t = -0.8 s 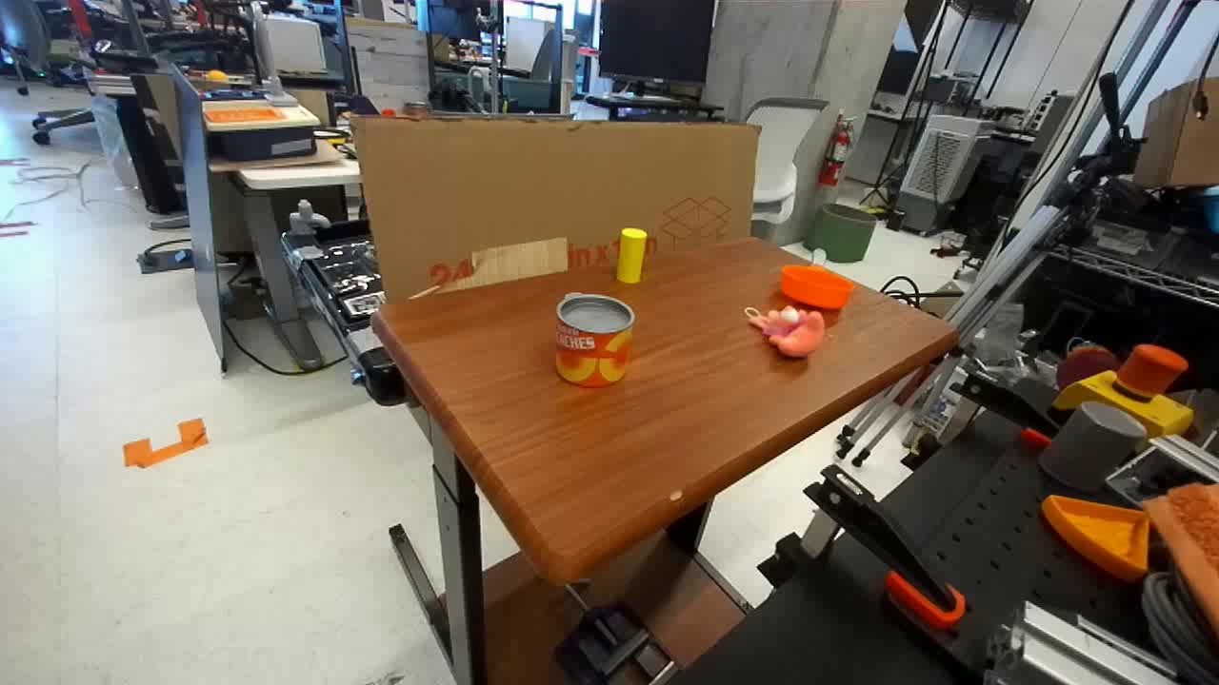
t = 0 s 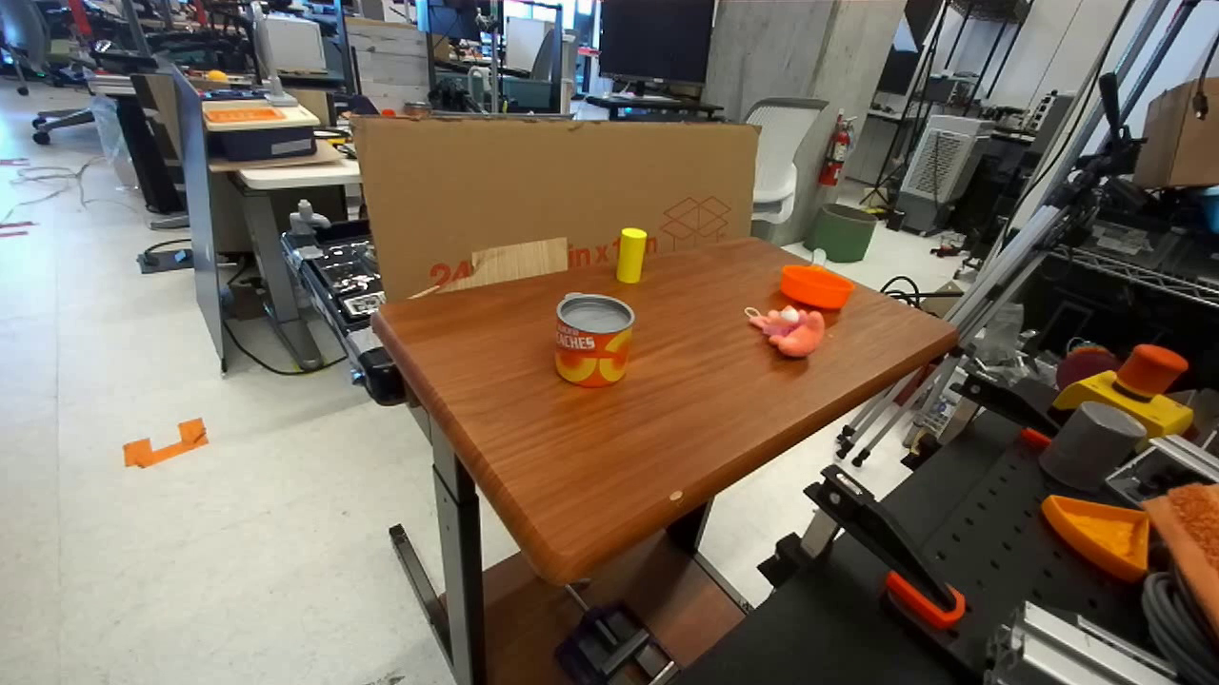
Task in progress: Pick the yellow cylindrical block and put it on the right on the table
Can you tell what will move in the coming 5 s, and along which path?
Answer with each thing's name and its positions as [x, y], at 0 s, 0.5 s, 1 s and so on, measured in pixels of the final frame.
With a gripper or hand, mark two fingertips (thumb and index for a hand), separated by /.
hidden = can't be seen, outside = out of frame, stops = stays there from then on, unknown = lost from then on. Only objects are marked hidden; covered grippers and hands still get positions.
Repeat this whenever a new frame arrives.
human hand: outside outside [1209, 289]/[1192, 284] [1185, 306]/[1168, 303] outside outside outside outside outside outside outside
gripper: outside [1192, 30]/outside outside [759, 31]/outside [726, 65]/[657, 23] [717, 131]/[653, 101] [696, 177]/[633, 156] [677, 221]/[613, 209] [661, 241]/[595, 230] [637, 247]/[599, 241] [639, 250]/[608, 247]

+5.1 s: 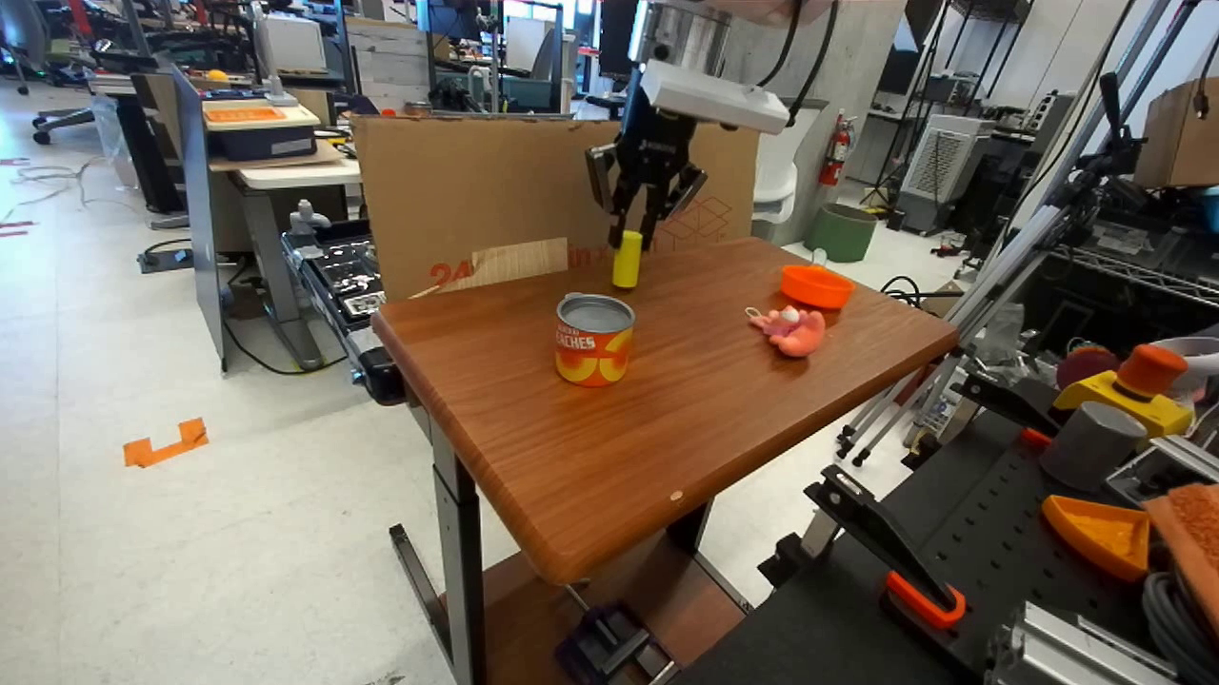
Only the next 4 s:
yellow cylindrical block: [627, 259] [666, 164] [766, 120] [787, 147] [766, 175] [761, 205] [757, 231] stops
human hand: outside [1112, 362]/[1093, 367] outside outside outside outside outside outside [1168, 264]/[1147, 257]
gripper: [644, 248]/[613, 246] [681, 154]/[651, 149] [782, 112]/[756, 107] [806, 140]/[781, 136] [781, 169]/[755, 162] [779, 202]/[753, 195] [771, 229]/[745, 224] [784, 232]/[740, 230] [705, 150]/[648, 134]

